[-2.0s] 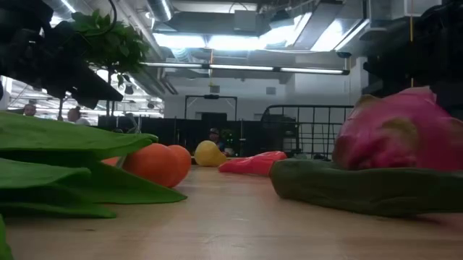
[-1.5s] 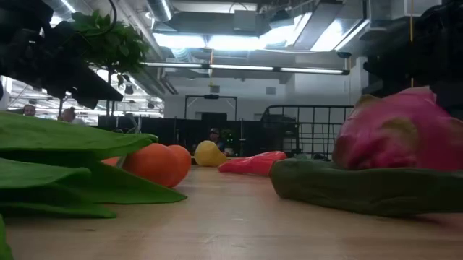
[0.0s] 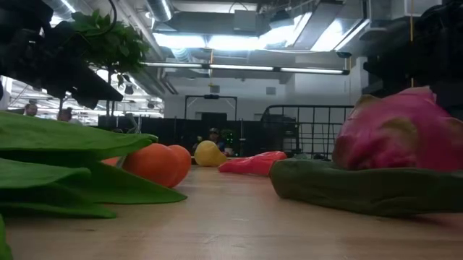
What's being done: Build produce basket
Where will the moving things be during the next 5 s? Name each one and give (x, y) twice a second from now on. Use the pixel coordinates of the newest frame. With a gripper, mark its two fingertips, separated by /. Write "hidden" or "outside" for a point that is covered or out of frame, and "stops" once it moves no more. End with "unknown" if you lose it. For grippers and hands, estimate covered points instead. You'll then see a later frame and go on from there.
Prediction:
robot's left gripper: (122, 97)/(109, 89) (122, 97)/(109, 89) (122, 97)/(109, 89) (133, 66)/(127, 53) (131, 65)/(135, 60) (129, 64)/(135, 60) (129, 67)/(135, 63) stops
robot's right gripper: (385, 54)/(367, 64) (385, 54)/(367, 64) (384, 54)/(367, 64) (385, 54)/(367, 64) (385, 54)/(367, 64) (385, 54)/(367, 63) (385, 54)/(367, 64) (384, 56)/(366, 62) (393, 42)/(371, 55) outside outside

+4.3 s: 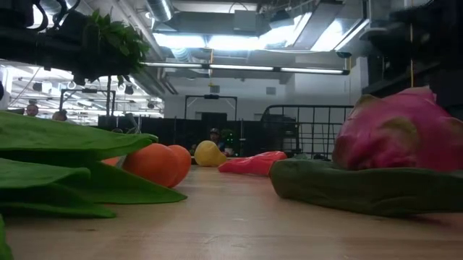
pink dragon fruit: (400, 139) (400, 139) (400, 139) (398, 139) (389, 139) (380, 140) (356, 116) (321, 75) (287, 35) (332, 69) (341, 131)
dark green cucumber: (375, 189) (375, 189) (375, 189) (375, 189) (375, 189) (375, 189) (372, 189) (367, 188) (362, 187) stops
robot's right gripper: (397, 5)/(374, 27) outside outside/(374, 27) (441, 34)/(392, 75) (423, 100)/(379, 122) (379, 110)/(349, 120) (358, 109)/(353, 111) (312, 51)/(312, 51) (301, 0)/(301, 0) (337, 50)/(337, 50) (329, 65)/(333, 62)

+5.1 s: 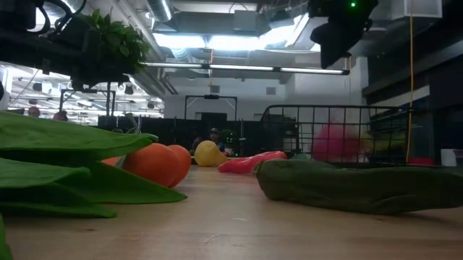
red chili pepper: (262, 163) (262, 163) (262, 163) (262, 163) (262, 163) (261, 163) (247, 125) (243, 44) (283, 20) (318, 60) (313, 71)
robot's right gripper: (324, 65)/(330, 61) (295, 55)/(300, 56) (288, 17)/(281, 33) (276, 146)/(285, 143) (289, 158)/(302, 155) (284, 169)/(294, 166) (260, 126)/(260, 126) (275, 11)/(275, 11) outside (343, 41)/(343, 41) (329, 47)/(329, 47)

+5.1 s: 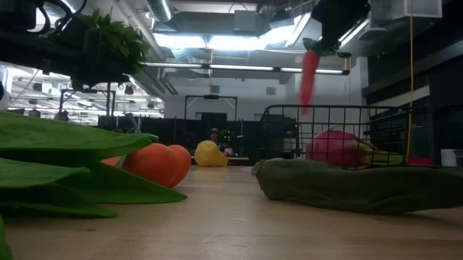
red chili pepper: (310, 72) (310, 160) stops
robot's right gripper: (325, 46)/(325, 45) (321, 51)/(327, 49) (328, 57)/(333, 61) (429, 30)/(432, 41) outside outside outside outside outside outside outside

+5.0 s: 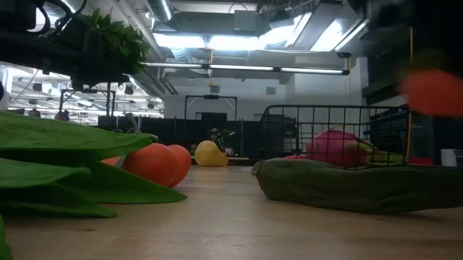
small tomato cluster: (437, 90) (396, 90) (355, 91) (314, 91) (290, 96) (299, 105) (290, 151) stops
robot's right gripper: outside outside (328, 34)/(328, 34) (317, 82)/(317, 82) (302, 82)/(302, 82) (302, 86)/(304, 86) (308, 82)/(313, 85) (440, 48)/(439, 58) outside outside outside

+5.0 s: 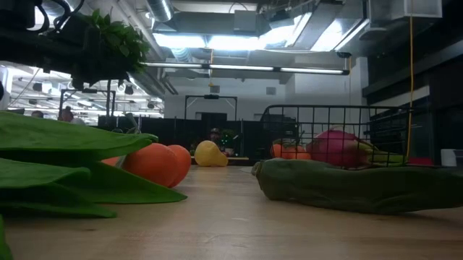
yellow-orange oval fruit: hidden hidden hidden hidden (437, 113) (361, 71) hidden hidden hidden hidden hidden
robot's right gripper: outside outside outside outside outside (330, 57)/(330, 57) (346, 66)/(346, 66) (346, 86)/(350, 82) (328, 88)/(334, 85) (228, 41)/(233, 43) (268, 53)/(271, 57)

